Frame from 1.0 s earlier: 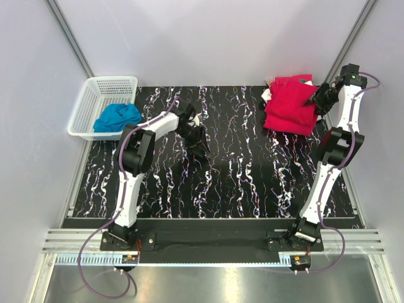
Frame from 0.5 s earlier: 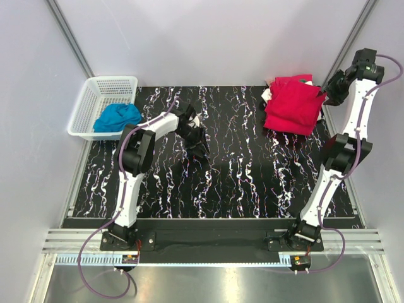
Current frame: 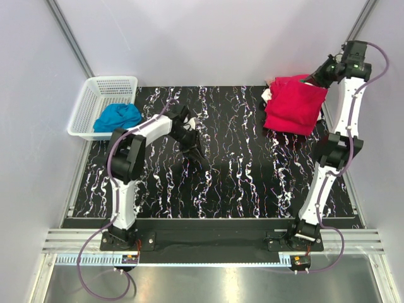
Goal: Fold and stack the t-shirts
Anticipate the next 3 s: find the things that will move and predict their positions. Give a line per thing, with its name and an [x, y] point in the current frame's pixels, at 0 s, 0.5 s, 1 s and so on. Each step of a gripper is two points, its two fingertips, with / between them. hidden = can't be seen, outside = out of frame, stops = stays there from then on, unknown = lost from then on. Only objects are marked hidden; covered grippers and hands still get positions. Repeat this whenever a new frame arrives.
robot's left gripper: [200, 160]/[204, 158] [197, 162]/[201, 161] [198, 160]/[201, 158] [196, 160]/[203, 158] [191, 155]/[200, 153] [174, 167]/[184, 165] [169, 167]/[179, 165]
robot's right gripper: [306, 80]/[306, 80] [289, 95]/[289, 95] [289, 94]/[289, 94] [287, 87]/[290, 92] [273, 84]/[277, 89] [239, 155]/[245, 159] [237, 153]/[243, 156]

